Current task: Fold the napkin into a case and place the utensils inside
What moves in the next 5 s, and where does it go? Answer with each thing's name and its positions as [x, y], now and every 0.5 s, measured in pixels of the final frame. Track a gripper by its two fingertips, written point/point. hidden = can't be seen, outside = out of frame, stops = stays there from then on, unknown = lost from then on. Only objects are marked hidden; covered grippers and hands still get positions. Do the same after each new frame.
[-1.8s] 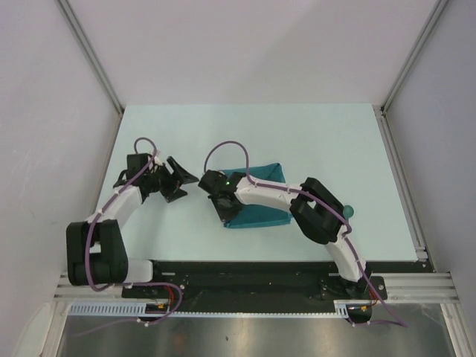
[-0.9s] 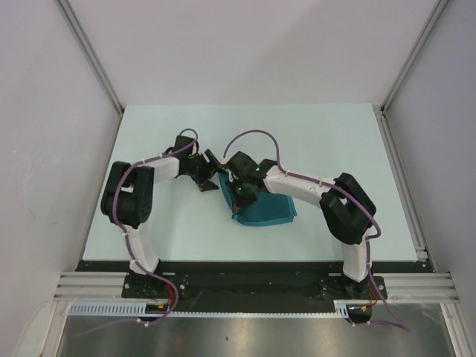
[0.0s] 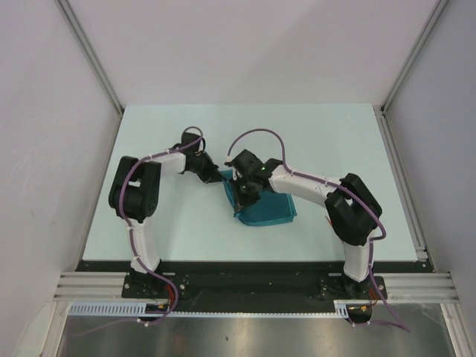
teal cloth napkin: [257, 197] [221, 199] [141, 194] [183, 206] [208, 206] [220, 207] [225, 210] stops
robot's left gripper: [225, 179]/[225, 179] [194, 162]/[194, 162] [145, 150]/[145, 150] [207, 174]/[207, 174] [240, 178]/[240, 178] [250, 181]/[251, 180] [246, 146]/[259, 143] [227, 198]/[237, 196] [221, 201]/[231, 200] [214, 200]/[224, 197] [191, 196]/[199, 189]
robot's right gripper: [236, 211]/[236, 211] [197, 209]/[197, 209] [145, 210]/[145, 210] [208, 222]/[208, 222] [238, 224]/[238, 224] [250, 225]/[250, 225] [259, 224]/[269, 226] [262, 192]/[270, 195] [260, 189]/[262, 189] [259, 184]/[268, 186] [245, 207]/[250, 206]

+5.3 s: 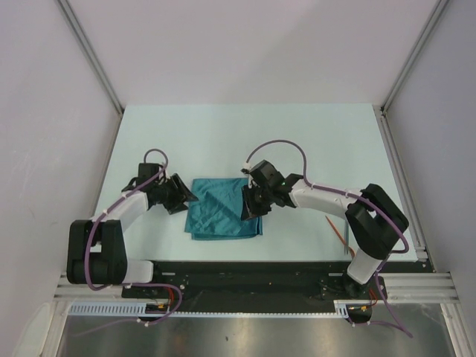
robot's left gripper: [188, 207]/[197, 199] [185, 214]/[194, 207] [186, 212]/[194, 205] [186, 212]/[194, 205] [186, 213]/[194, 206] [185, 216]/[196, 207] [188, 226]/[195, 219] [192, 230]/[198, 226] [195, 233]/[197, 232] [193, 237]/[200, 231] [153, 182]/[166, 171]
robot's right gripper: [243, 218]/[246, 218] [253, 227]/[256, 227] [252, 227]/[256, 227] [254, 231]/[260, 231] [253, 232]/[258, 232] [256, 233]/[256, 233] [264, 235]/[265, 235] [262, 232]/[267, 233] [262, 231]/[267, 232] [249, 214]/[259, 214] [198, 208]/[216, 205]

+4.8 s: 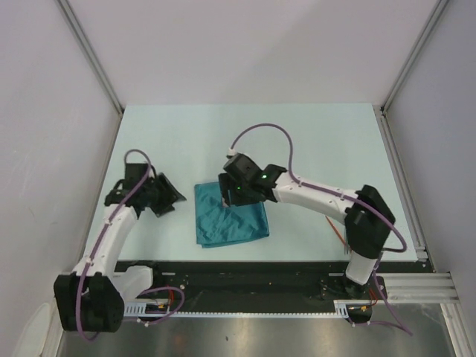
teal cloth napkin: [231, 212] [231, 212] [231, 212] [231, 212] [231, 212] [231, 212] [233, 212] [234, 212] [236, 213] [239, 212] [242, 212]
robot's left gripper: [174, 208]/[184, 199] [146, 177]/[160, 166] [148, 179]/[161, 167] [150, 181]/[163, 169] [161, 187]/[173, 176] [162, 186]/[173, 174] [162, 185]/[173, 174] [164, 189]/[175, 178] [179, 201]/[191, 188] [194, 207]/[206, 195] [201, 207]/[208, 200]
robot's right gripper: [223, 206]/[240, 203] [192, 224]/[208, 220] [197, 226]/[206, 223] [202, 225]/[202, 225] [200, 224]/[205, 223] [196, 228]/[206, 224] [199, 228]/[206, 226] [203, 225]/[203, 225] [214, 229]/[214, 229] [218, 223]/[218, 223] [223, 222]/[223, 222]

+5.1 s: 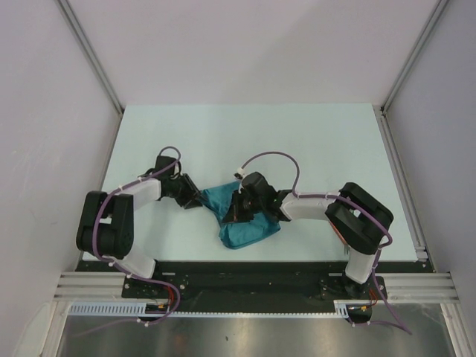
teal cloth napkin: [243, 212] [248, 211] [251, 211] stops
robot's left gripper: [203, 204]/[207, 200] [220, 189]/[220, 189] [231, 189]/[231, 189] [239, 189]/[239, 189] [241, 188]/[241, 188] [242, 186]/[242, 186] [241, 187]/[241, 187] [242, 188]/[242, 187] [241, 188]/[246, 186] [237, 181]/[243, 179] [221, 183]/[222, 183]
robot's right gripper: [224, 221]/[224, 221] [234, 220]/[234, 220] [245, 220]/[245, 220] [248, 221]/[248, 221] [251, 221]/[253, 221] [252, 223]/[262, 222] [255, 225]/[266, 223] [252, 228]/[252, 228] [256, 225]/[256, 225] stops

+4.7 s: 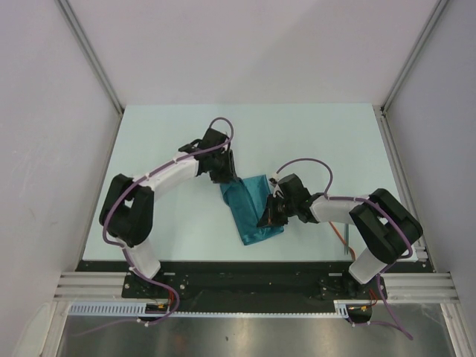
robot's left gripper: [230, 182]/[237, 181] [219, 183]/[219, 183] [226, 184]/[226, 184] [233, 185]/[233, 185] [237, 185]/[237, 185] [238, 186]/[238, 186] [238, 186]/[238, 186] [236, 183]/[237, 183] [237, 186]/[238, 186] stops
robot's right gripper: [258, 225]/[258, 225] [258, 225]/[258, 225] [258, 225]/[258, 225] [256, 221]/[262, 222] [246, 227]/[249, 228] [239, 233]/[239, 233] [240, 233]/[240, 233] [259, 218]/[262, 218] [260, 223]/[263, 223] [254, 227]/[257, 227] [253, 225]/[258, 226]

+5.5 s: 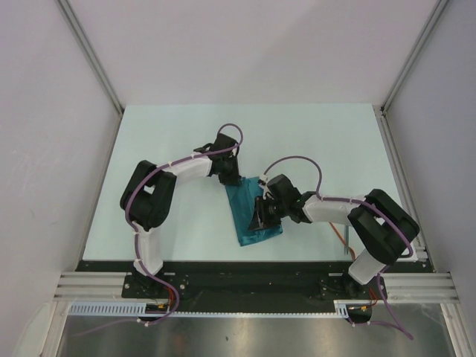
robot's left gripper: [240, 184]/[241, 184] [237, 184]/[243, 183] [247, 202]/[251, 203] [254, 226]/[262, 234] [248, 231]/[256, 242] [252, 233]/[253, 234] [254, 236]/[256, 239] [256, 236]/[256, 237] [257, 237]/[259, 238] [255, 224]/[264, 232] [238, 232]/[238, 232]
robot's right gripper: [249, 229]/[254, 229] [252, 228]/[258, 228] [260, 229]/[260, 229] [260, 231]/[260, 231] [260, 231]/[260, 231] [260, 232]/[260, 232] [260, 232]/[260, 232] [259, 233]/[259, 233] [260, 234]/[260, 234] [260, 233]/[260, 233] [259, 226]/[259, 226]

